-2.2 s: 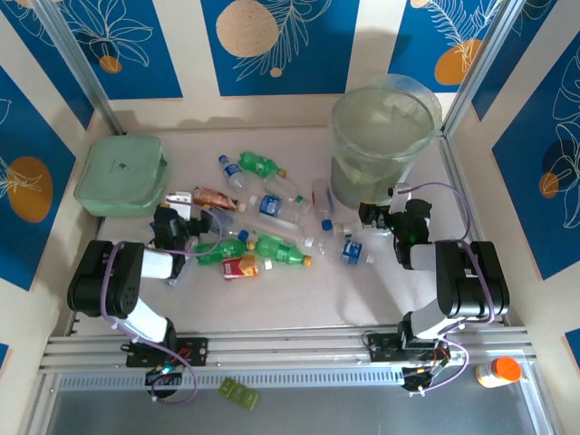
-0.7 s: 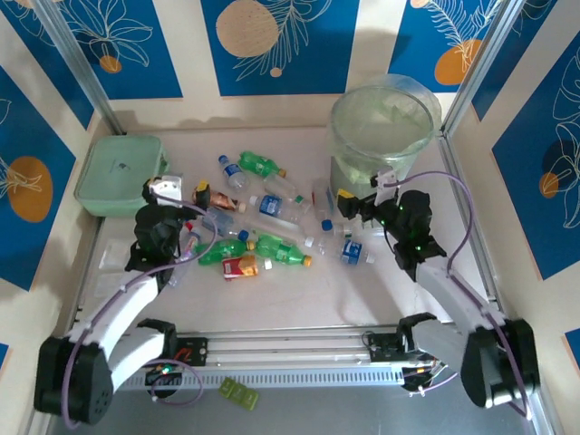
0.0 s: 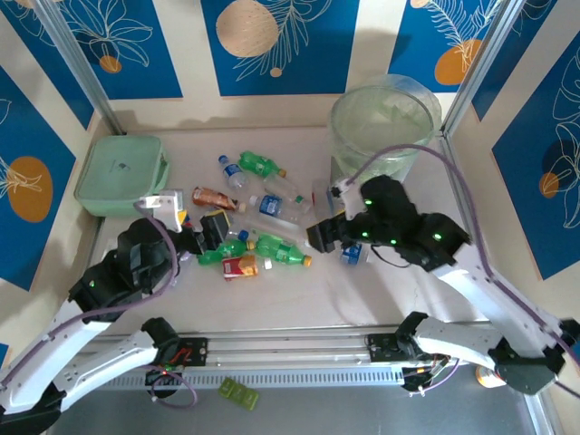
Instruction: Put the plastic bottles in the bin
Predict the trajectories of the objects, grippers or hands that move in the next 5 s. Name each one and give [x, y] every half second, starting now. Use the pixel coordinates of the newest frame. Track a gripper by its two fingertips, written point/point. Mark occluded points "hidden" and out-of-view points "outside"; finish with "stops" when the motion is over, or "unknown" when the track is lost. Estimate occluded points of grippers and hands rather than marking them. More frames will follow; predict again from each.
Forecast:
clear bottle with blue label: [345, 251] [345, 251] [344, 252] [342, 255] [340, 258] [346, 225] [354, 180] [362, 135] [366, 133] hidden hidden
robot's left gripper: [187, 210]/[223, 211] [205, 214]/[238, 212] [203, 209]/[237, 219] [199, 208]/[234, 218] [196, 207]/[232, 217] [203, 187]/[239, 199] [222, 195]/[255, 208] stops
robot's right gripper: [311, 230]/[338, 215] [324, 261]/[347, 242] [335, 261]/[353, 237] [335, 256]/[346, 239] [334, 256]/[344, 242] [316, 214]/[333, 202] [364, 104]/[383, 105] [363, 100]/[380, 102] [358, 133]/[373, 136] [349, 146]/[372, 149] [350, 124]/[373, 128]

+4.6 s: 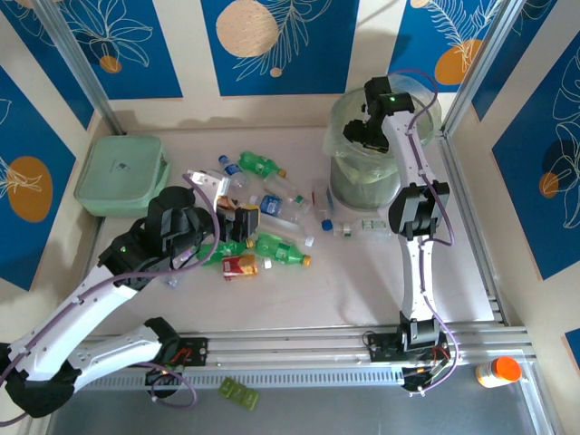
clear bottle with white and green label: [362, 227] [362, 227] hidden hidden hidden [362, 227] [361, 227] [361, 224] [367, 235] [369, 224] [375, 168]
robot's left gripper: [222, 193]/[256, 207] [215, 196]/[250, 206] [203, 218]/[238, 220] [202, 228]/[234, 224] [205, 226]/[237, 222] [207, 224]/[238, 222] [206, 224]/[238, 221] [204, 223]/[237, 220] [204, 220]/[236, 217] [204, 198]/[236, 200] [223, 196]/[251, 202]
robot's right gripper: [349, 145]/[372, 149] [350, 108]/[375, 111] [300, 208]/[321, 191] [353, 244]/[376, 248] [391, 234]/[397, 260] [378, 208]/[382, 238] [372, 212]/[375, 238] [373, 221]/[375, 240] [379, 230]/[381, 247] [386, 212]/[391, 226] [392, 150]/[404, 157]

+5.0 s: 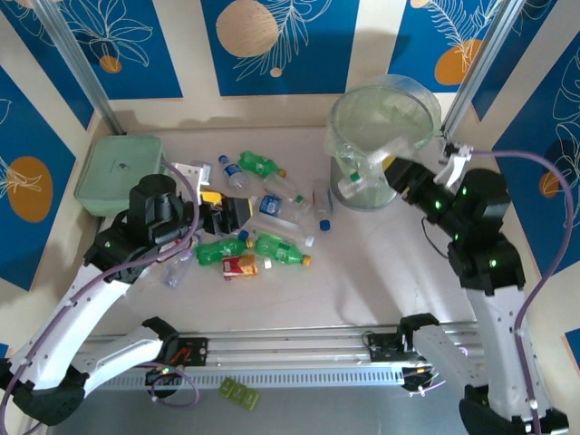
clear bottle with white and green label: [375, 168] [392, 98] [379, 101] [375, 128] hidden hidden hidden hidden hidden hidden hidden
robot's left gripper: [220, 195]/[249, 201] [229, 201]/[256, 207] [230, 209]/[258, 213] [231, 213]/[259, 218] [230, 211]/[258, 216] [228, 210]/[257, 215] [218, 215]/[249, 215] [218, 239]/[249, 245] [232, 248]/[260, 263] [237, 252]/[262, 269] [237, 264]/[259, 280]
robot's right gripper: [390, 160]/[401, 166] [404, 71]/[422, 79] [377, 91]/[395, 95] [369, 129]/[385, 132] [373, 153]/[389, 155] [369, 153]/[394, 155] [351, 122]/[378, 124] [328, 193]/[354, 188] [315, 226]/[338, 214] [321, 238]/[342, 226] [324, 238]/[344, 227]

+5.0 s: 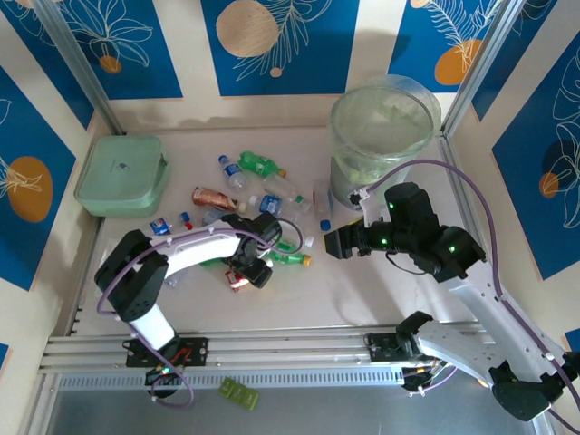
bottle with red and orange label: [248, 274] [264, 250] [279, 228] [301, 239] [309, 244] [313, 240] [337, 194] [363, 145] [385, 99] [373, 121] [373, 131]
robot's left gripper: [238, 265]/[258, 281] [243, 266]/[259, 279] [279, 223]/[292, 235] [308, 231]/[312, 244] [313, 239]/[314, 252] [315, 239]/[315, 254] [265, 206]/[281, 230] [223, 194]/[253, 212] [225, 199]/[255, 218] [216, 198]/[249, 214] [215, 198]/[247, 214]
robot's right gripper: [324, 238]/[344, 228] [328, 235]/[347, 227] [337, 222]/[355, 214] [311, 218]/[324, 206] [302, 218]/[307, 209] [306, 219]/[308, 215] [323, 204]/[327, 200] [368, 111]/[377, 112] [390, 70]/[400, 71] [368, 108]/[376, 109] [360, 128]/[366, 132]

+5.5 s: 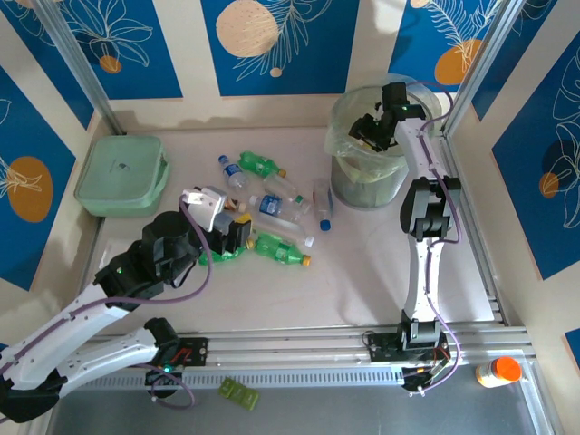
green bottle with yellow cap: [224, 251] [224, 251] [224, 251] [224, 251] [224, 251] [224, 251] [228, 257] [229, 256] [232, 241] [253, 227] [259, 225]
robot's left gripper: [213, 198]/[246, 214] [213, 197]/[246, 213] [214, 204]/[247, 215] [202, 237]/[234, 226] [197, 258]/[210, 228] [205, 264]/[211, 234] [209, 271]/[216, 248] [207, 266]/[214, 247] [201, 244]/[212, 227] [241, 200]/[251, 197] [255, 192]/[261, 194]
robot's right gripper: [354, 137]/[366, 145] [365, 116]/[378, 124] [364, 123]/[364, 123] [327, 212]/[331, 210] [332, 219]/[335, 217] [332, 219]/[336, 217] [328, 220]/[332, 219] [326, 221]/[330, 219] [323, 225]/[328, 222] [281, 235]/[301, 226] [257, 220]/[267, 220]

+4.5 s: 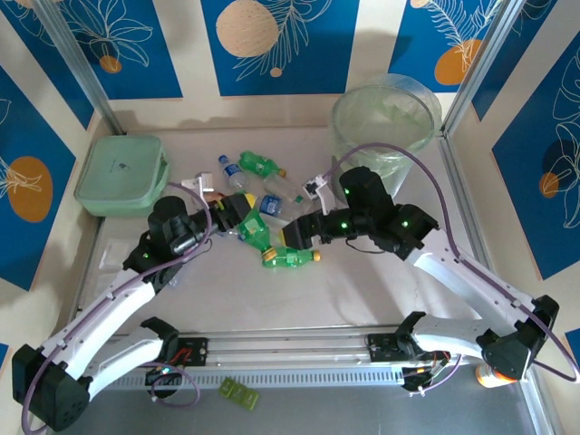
green bottle with yellow cap: [253, 227] [259, 225] [274, 212] [290, 198] [327, 162] [378, 114] [381, 133] [377, 143] [376, 146] stops
robot's left gripper: [241, 199]/[251, 197] [255, 192]/[261, 194] [256, 191]/[262, 193] [220, 174]/[240, 182] [224, 192]/[248, 200] [227, 203]/[251, 211] [229, 204]/[252, 213] [223, 201]/[249, 210] [218, 201]/[246, 209] [219, 210]/[248, 214] [222, 234]/[249, 230]
robot's right gripper: [281, 234]/[300, 225] [256, 220]/[266, 220] [256, 216]/[259, 217] [278, 204]/[284, 204] [365, 130]/[377, 132] [381, 104]/[394, 106] [377, 132]/[389, 132] [369, 145]/[392, 144] [370, 128]/[396, 128] [364, 136]/[390, 134] [308, 226]/[328, 212]

